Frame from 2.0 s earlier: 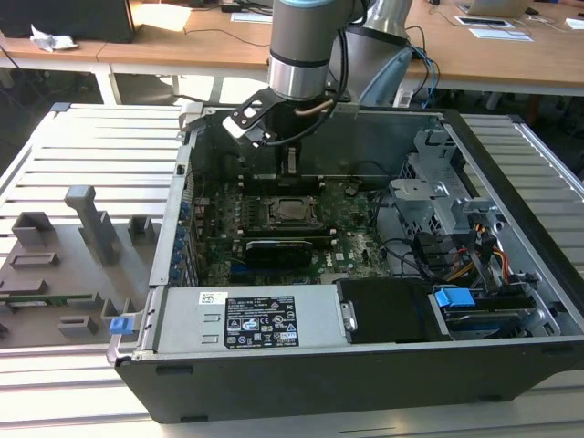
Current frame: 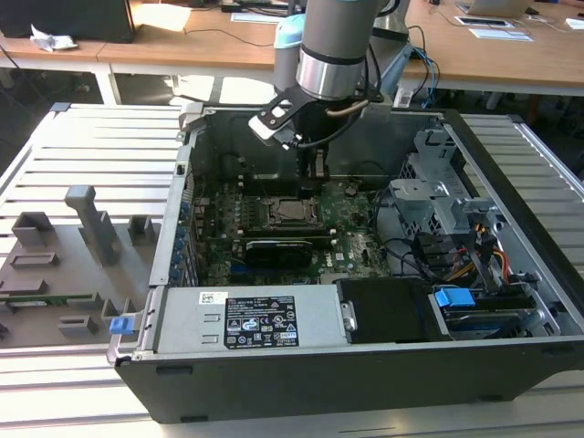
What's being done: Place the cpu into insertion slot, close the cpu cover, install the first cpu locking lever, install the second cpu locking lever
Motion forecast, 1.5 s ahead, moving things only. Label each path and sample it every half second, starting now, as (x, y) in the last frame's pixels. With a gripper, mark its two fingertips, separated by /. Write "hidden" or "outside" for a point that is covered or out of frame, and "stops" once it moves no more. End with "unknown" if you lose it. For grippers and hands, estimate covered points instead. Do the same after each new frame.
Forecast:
gripper: (304, 195)/(304, 195) (306, 182)/(306, 181) stops

